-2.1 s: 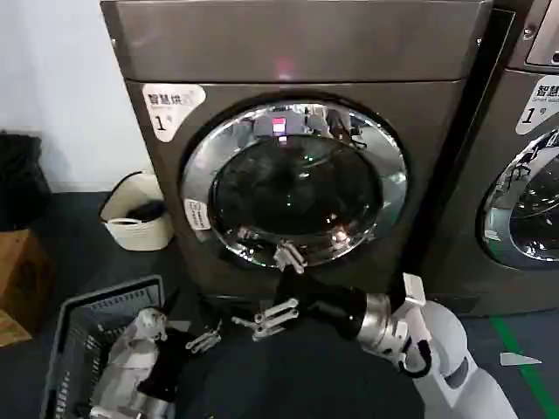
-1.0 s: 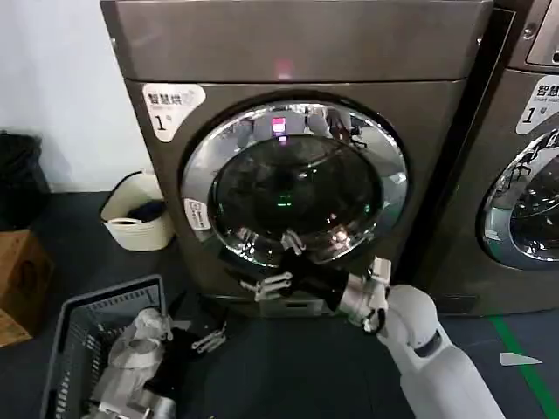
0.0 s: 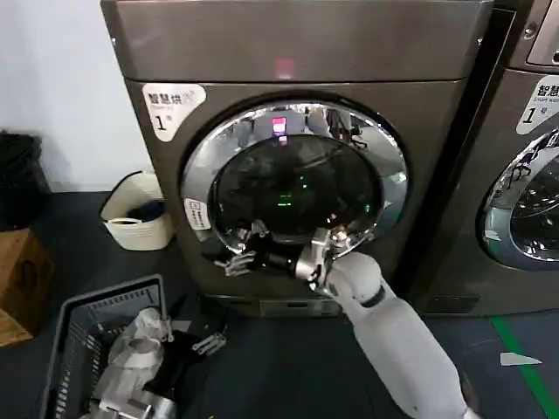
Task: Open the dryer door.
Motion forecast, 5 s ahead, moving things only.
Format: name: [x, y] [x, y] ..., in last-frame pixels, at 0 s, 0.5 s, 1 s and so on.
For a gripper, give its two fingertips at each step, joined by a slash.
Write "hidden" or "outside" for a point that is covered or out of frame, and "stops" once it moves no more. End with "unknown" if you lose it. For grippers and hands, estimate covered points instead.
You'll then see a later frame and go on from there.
round chrome-rimmed glass dryer door: [294, 185] [294, 185] [294, 185] [294, 185] [294, 187] [292, 194] [291, 204] [292, 211] [294, 220] [299, 231] [304, 241]
robot's left gripper: [191, 295]/[225, 305] [191, 294]/[225, 304] [191, 294]/[225, 304] [191, 294]/[225, 304] [191, 294]/[225, 304] [183, 295]/[217, 304] [159, 293]/[195, 300] [119, 287]/[156, 294] [91, 267]/[129, 274] [105, 240]/[141, 250] [134, 226]/[167, 240]
robot's right gripper: [200, 241]/[220, 216] [198, 239]/[217, 216] [194, 237]/[213, 215] [187, 237]/[206, 216] [178, 249]/[195, 224] [175, 271]/[189, 240] [177, 285]/[189, 250] [184, 300]/[193, 262] [198, 333]/[200, 291] [223, 363]/[217, 317] [245, 384]/[235, 335]

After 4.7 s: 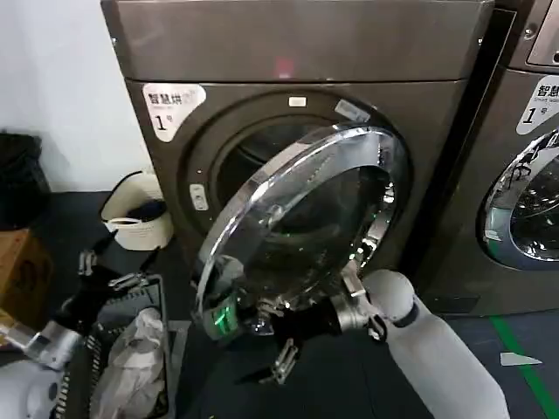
round chrome-rimmed glass dryer door: [301, 236] [307, 245] [311, 252] [313, 255] [314, 256] [317, 260] [330, 272] [351, 286] [385, 296] [428, 299] [469, 299]
robot's left gripper: [115, 232]/[150, 244] [148, 226]/[179, 241] [180, 229]/[209, 247] [210, 236]/[236, 256] [232, 241]/[257, 262] [250, 246]/[274, 270] [270, 256]/[294, 284] [286, 268]/[307, 300] [311, 286]/[330, 323] [342, 307]/[360, 349] [374, 314]/[391, 358]
robot's right gripper: [233, 371]/[225, 323] [251, 387]/[240, 337] [274, 397]/[261, 344] [294, 384]/[286, 335] [331, 345]/[330, 302] [373, 323]/[377, 283] [427, 285]/[443, 253] [484, 255]/[513, 234] outside outside outside

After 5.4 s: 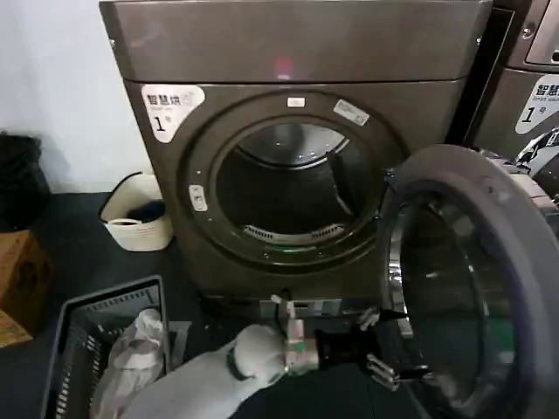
round chrome-rimmed glass dryer door: [487, 294] [504, 286] [514, 276] [520, 265] [522, 256] [521, 246] [518, 233] stops
robot's left gripper: [407, 321]/[424, 367] [443, 316]/[462, 360] [468, 305]/[491, 346] [485, 294]/[511, 333] [496, 289]/[523, 327] [497, 284]/[523, 321] [471, 273]/[495, 306] [473, 271]/[497, 304] [498, 269]/[524, 306] [510, 264]/[539, 305] [467, 258]/[493, 297]

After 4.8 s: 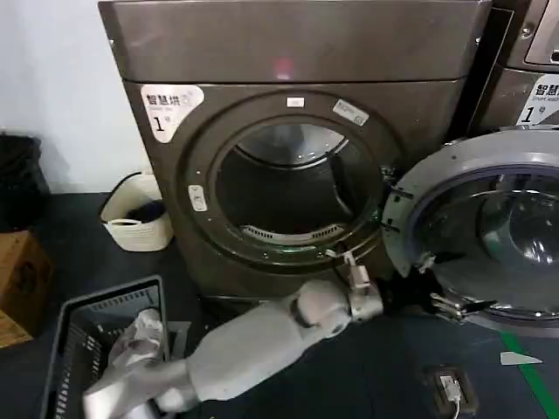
robot's left gripper: [484, 259]/[512, 298] [426, 259]/[449, 295] [350, 255]/[370, 289] [285, 263]/[302, 296] [228, 269]/[244, 299] [182, 282]/[194, 312] [136, 296]/[146, 327] [110, 315]/[121, 346] [92, 335]/[101, 366] [72, 343]/[81, 374] [73, 344]/[81, 377]

